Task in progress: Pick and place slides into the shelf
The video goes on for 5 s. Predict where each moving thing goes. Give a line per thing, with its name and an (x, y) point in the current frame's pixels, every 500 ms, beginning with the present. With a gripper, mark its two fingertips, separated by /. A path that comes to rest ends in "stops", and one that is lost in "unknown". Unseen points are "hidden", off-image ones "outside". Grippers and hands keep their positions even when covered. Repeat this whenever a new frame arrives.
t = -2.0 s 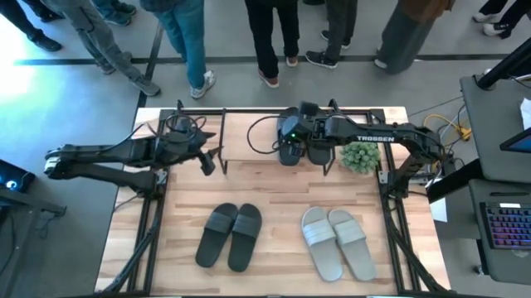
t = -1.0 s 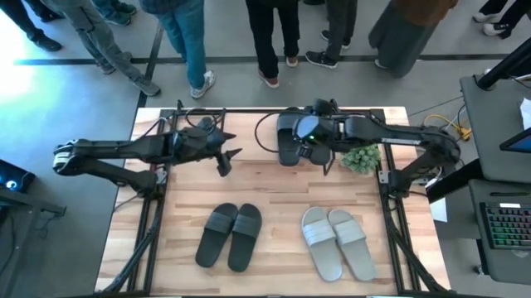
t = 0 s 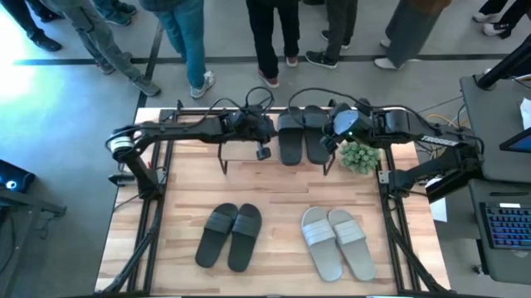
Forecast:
black slide sandal: (217, 235) (217, 235) (217, 235) (217, 235) (217, 235) (216, 235) (214, 236) (224, 190) (237, 131) stops
robot's left gripper: (277, 132)/(277, 133) (267, 132)/(267, 132) (221, 164)/(221, 165) (199, 207)/(199, 216) (208, 225)/(209, 238) (216, 217)/(219, 226) (217, 218)/(217, 219) (213, 183)/(213, 183) (231, 113)/(231, 113) (237, 116)/(237, 116) (236, 115)/(237, 117)
robot's right gripper: (326, 123)/(331, 118) (328, 125)/(333, 120) (324, 142)/(328, 136) (323, 142)/(326, 136) (321, 149)/(326, 136) (321, 148)/(326, 134) (321, 148)/(326, 134) (321, 146)/(327, 133) (323, 141)/(331, 129) stops

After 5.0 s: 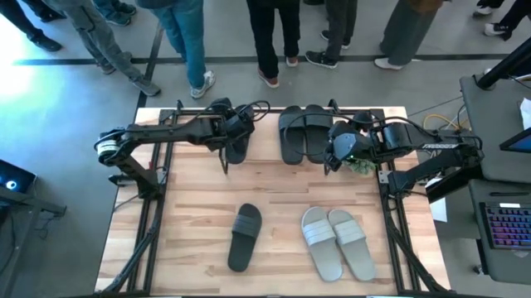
black slide sandal: (245, 238) (245, 238) (245, 238) (245, 238) (245, 238) (245, 238) (245, 237) (247, 223) (250, 192) (258, 136) (265, 132)
robot's left gripper: (236, 115)/(237, 117) (233, 112)/(236, 118) (234, 115)/(237, 122) (231, 118)/(237, 129) (224, 190)/(223, 205) (240, 230)/(239, 244) (246, 219)/(247, 232) (249, 215)/(249, 218) (251, 164)/(251, 164) (257, 117)/(257, 117) (265, 111)/(265, 111)

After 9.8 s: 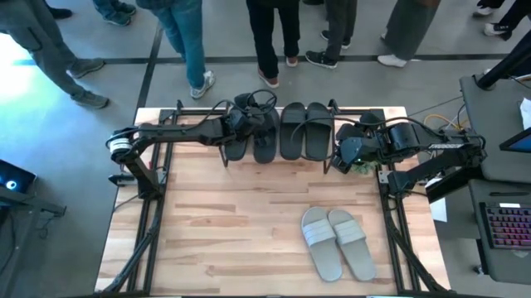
robot's left gripper: (262, 105)/(267, 115) (261, 111)/(265, 121) (263, 116)/(265, 126) (263, 119)/(265, 130) (251, 152)/(253, 164) (229, 189)/(229, 201) (261, 187)/(262, 195) (269, 176)/(269, 176) (265, 155)/(265, 156) (251, 189)/(251, 189) (208, 204)/(211, 214)
robot's right gripper: (334, 143)/(342, 132) (334, 143)/(342, 132) (334, 143)/(342, 132) (334, 143)/(342, 132) (334, 152)/(341, 140) (350, 221)/(352, 208) (347, 233)/(349, 220) (347, 227)/(351, 214) (346, 226)/(351, 213) (356, 248)/(357, 234) (334, 266)/(333, 253)

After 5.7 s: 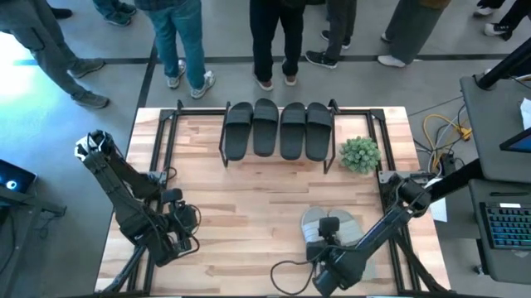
light gray slide sandal: (321, 243) (321, 243) (317, 241) (296, 233) (275, 207) (268, 195) stops
robot's left gripper: (196, 212)/(198, 224) (196, 212)/(199, 223) (195, 210)/(198, 221) (194, 208)/(197, 218) (189, 205)/(190, 211) (186, 204)/(187, 210) stops
robot's right gripper: (319, 241)/(319, 230) (321, 243)/(321, 231) (320, 228)/(320, 219) (296, 217)/(296, 216) (274, 188)/(274, 188) (272, 179)/(273, 178) (272, 185)/(274, 178) (278, 223)/(280, 214) (329, 251)/(330, 240) (353, 246)/(353, 235) (355, 233)/(355, 223)

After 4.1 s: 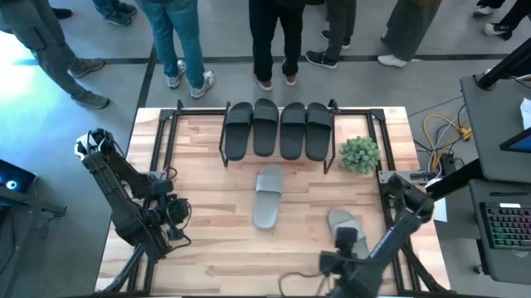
light gray slide sandal: (353, 244) (352, 243) (350, 243) (331, 230) (307, 213) (299, 202) stops
robot's left gripper: (187, 201)/(189, 207) (187, 202)/(188, 208) (186, 202)/(188, 208) (187, 201)/(188, 207) (186, 202)/(188, 207) (186, 202)/(188, 207) (186, 202)/(188, 207) (187, 202)/(188, 207) (187, 202)/(188, 208) (191, 210)/(192, 215) (212, 232)/(212, 232)
robot's right gripper: (336, 253)/(337, 242) (353, 244)/(353, 233) (354, 232)/(354, 223) (338, 232)/(338, 231) (310, 199)/(310, 199) (306, 187)/(307, 186) (301, 191)/(306, 184) (301, 192)/(306, 185) (303, 203)/(307, 195) (309, 241)/(316, 237) (324, 220)/(324, 220)

